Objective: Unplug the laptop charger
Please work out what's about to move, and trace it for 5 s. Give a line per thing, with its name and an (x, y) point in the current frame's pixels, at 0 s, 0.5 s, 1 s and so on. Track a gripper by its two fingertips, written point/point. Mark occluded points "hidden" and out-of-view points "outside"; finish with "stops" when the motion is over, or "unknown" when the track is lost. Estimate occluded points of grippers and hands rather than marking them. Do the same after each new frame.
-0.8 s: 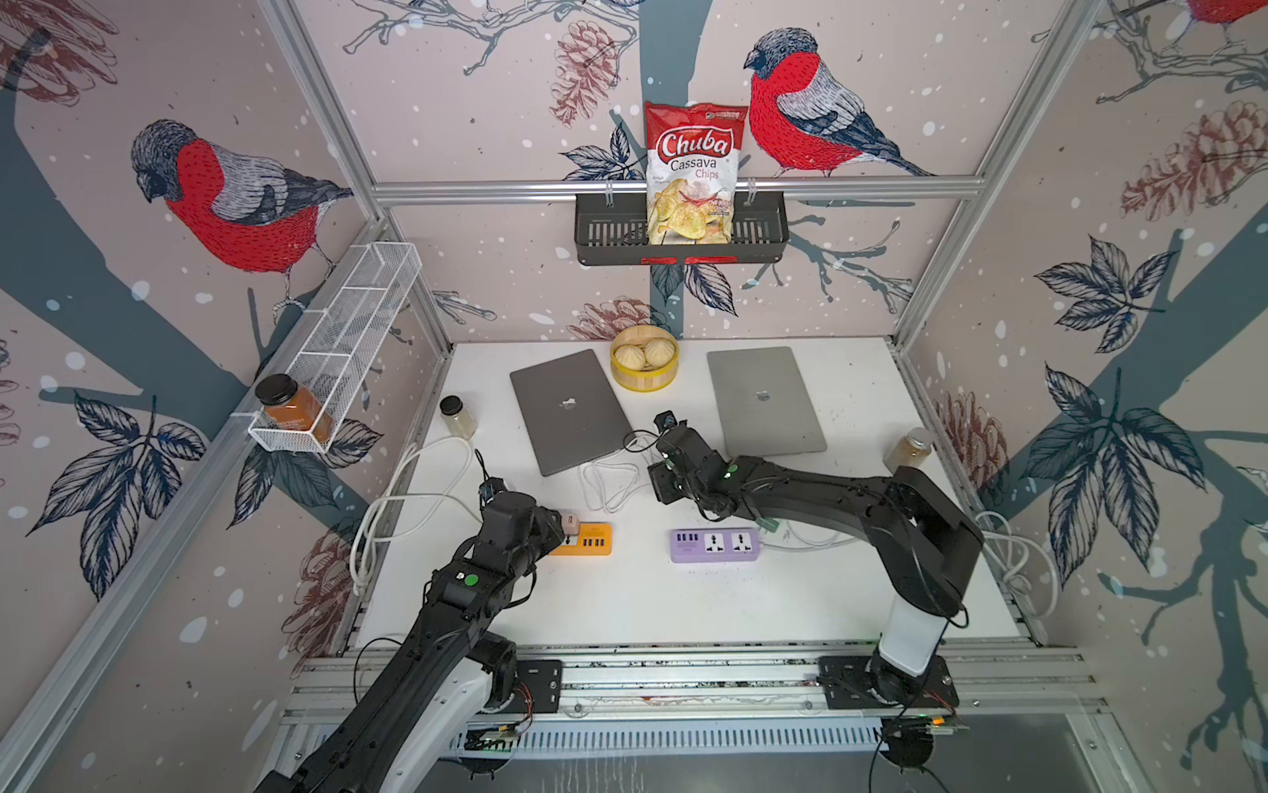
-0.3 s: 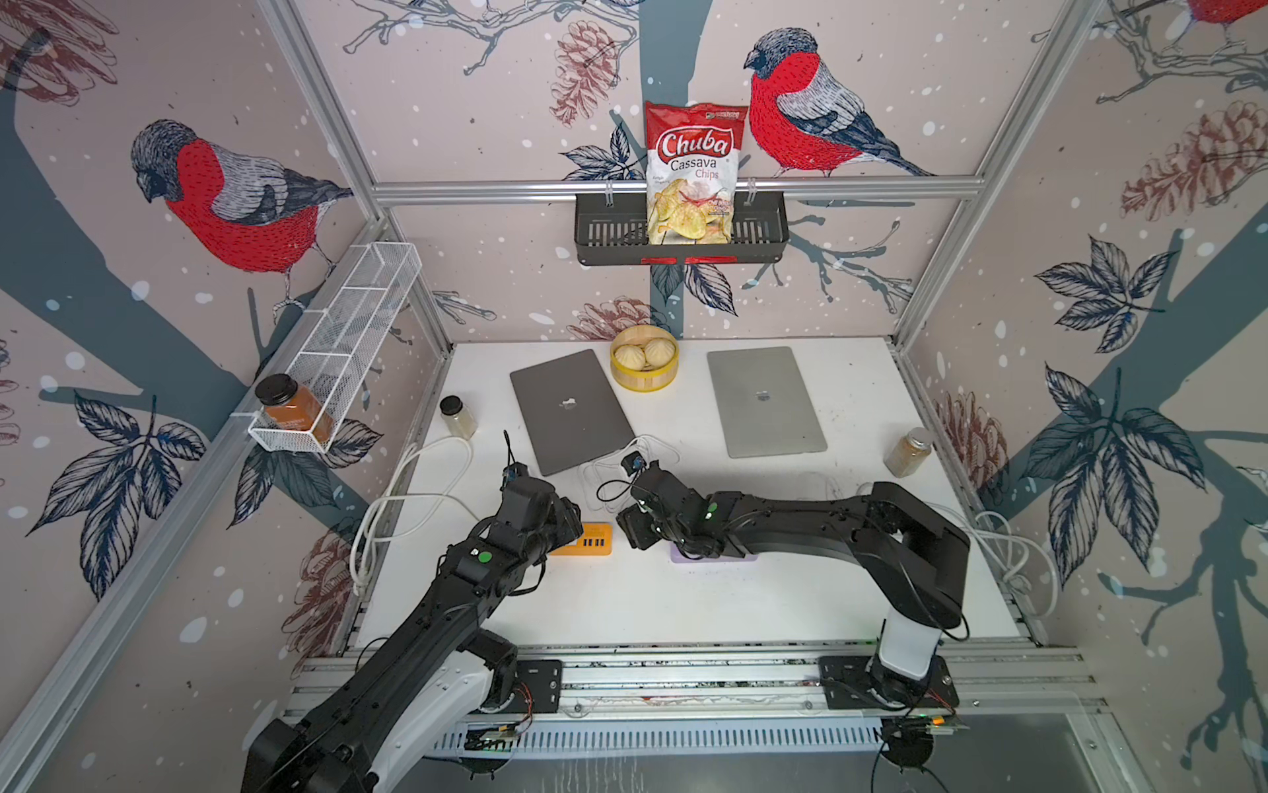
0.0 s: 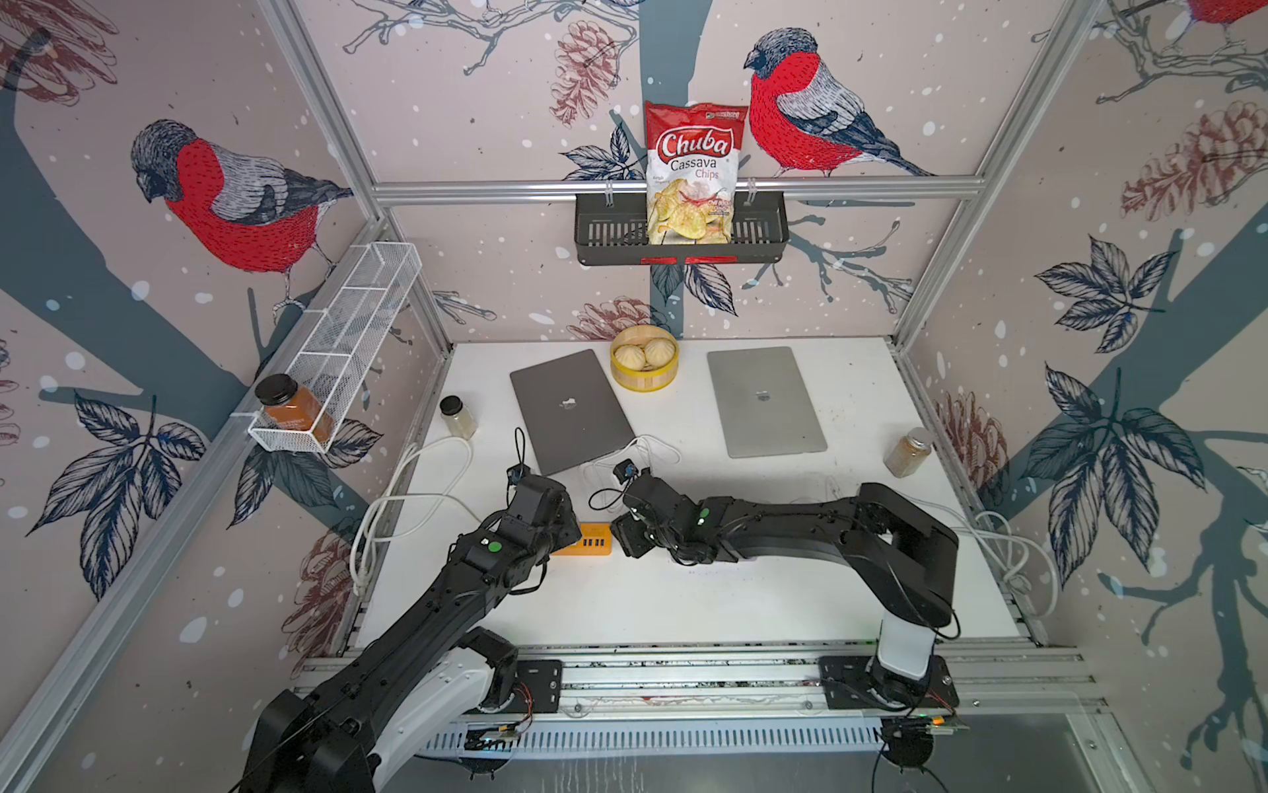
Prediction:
robot's left gripper: (546, 527)/(573, 515) (549, 528)/(575, 517) (552, 527)/(578, 518) (555, 525)/(575, 518) (559, 524)/(579, 520) (552, 520)/(572, 514) (505, 485)/(524, 476) (505, 486)/(523, 478) (507, 481)/(524, 474) (501, 485)/(526, 475) (489, 452)/(536, 434)
robot's right gripper: (611, 529)/(635, 513) (607, 532)/(630, 517) (607, 531)/(629, 518) (605, 531)/(626, 518) (604, 530)/(624, 518) (601, 529)/(622, 518) (613, 527)/(636, 514) (623, 504)/(655, 485) (655, 499)/(693, 478) (682, 487)/(724, 468) (730, 454)/(775, 446)

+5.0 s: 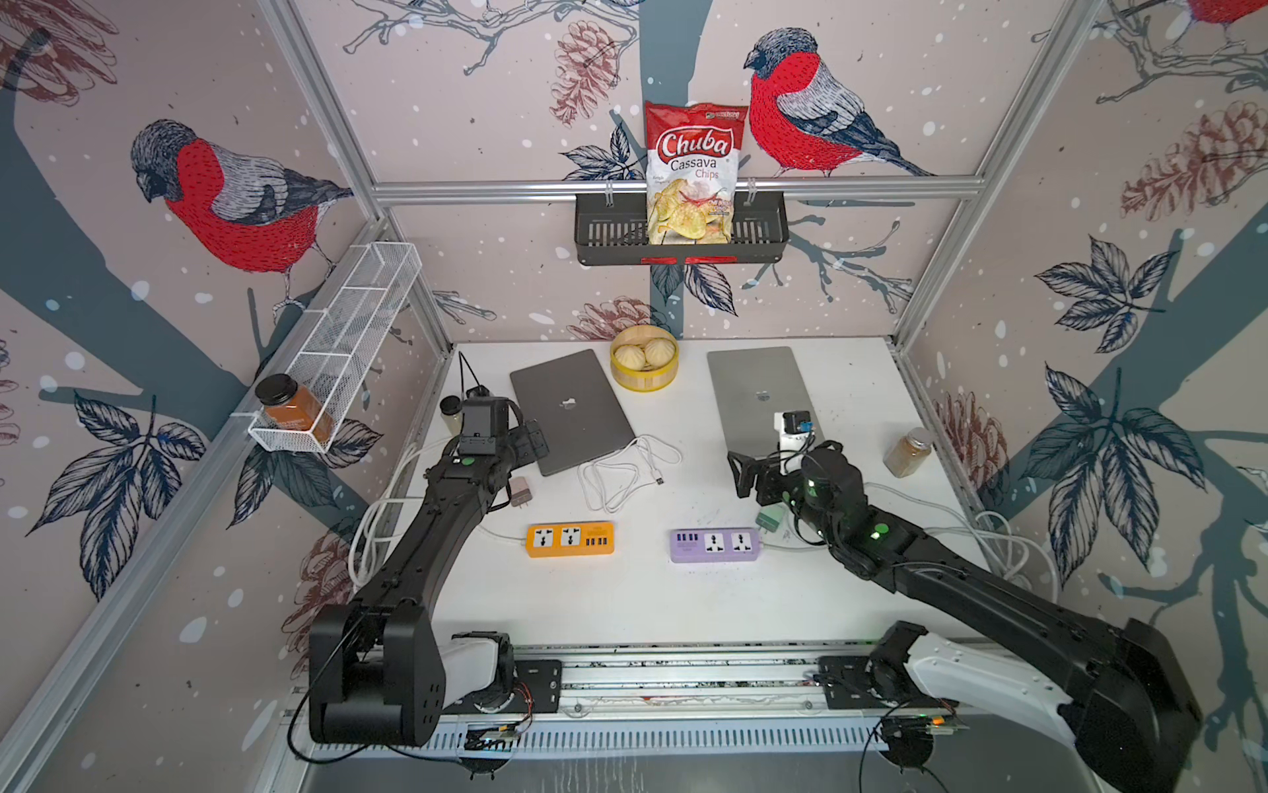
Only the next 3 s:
robot's left gripper: (489, 452)/(536, 434) (481, 472)/(531, 461) (476, 477)/(524, 467) (480, 459)/(530, 450) (476, 456)/(526, 446) stops
robot's right gripper: (730, 454)/(775, 446) (798, 454)/(849, 454) (827, 444)/(875, 451) (836, 455)/(886, 460) (852, 425)/(905, 433) (837, 446)/(886, 453) (838, 438)/(886, 446)

